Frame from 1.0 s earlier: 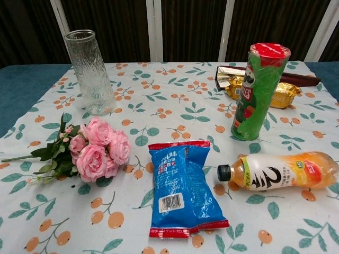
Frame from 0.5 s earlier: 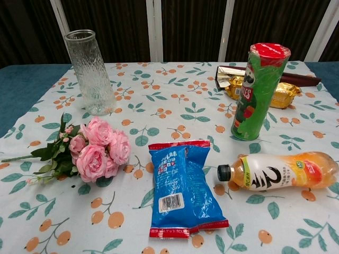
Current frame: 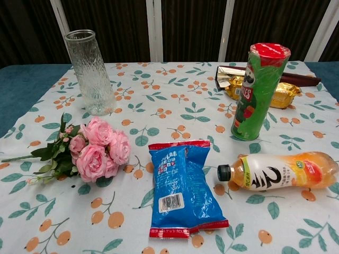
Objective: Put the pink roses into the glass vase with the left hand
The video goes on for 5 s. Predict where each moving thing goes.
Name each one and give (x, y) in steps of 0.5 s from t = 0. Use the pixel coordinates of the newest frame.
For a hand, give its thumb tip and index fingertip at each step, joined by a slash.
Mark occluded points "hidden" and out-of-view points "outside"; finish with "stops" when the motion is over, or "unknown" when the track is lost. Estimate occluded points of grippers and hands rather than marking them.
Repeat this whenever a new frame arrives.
pink rose bouquet: (81, 152) (81, 152) (84, 147) (94, 121) (90, 10) (62, 2) (88, 3) (90, 8) (72, 11) (76, 9) (63, 18)
left robot hand: outside (51, 151)/(76, 101) (85, 149)/(111, 116) (98, 124)/(118, 84) outside outside outside outside outside outside outside

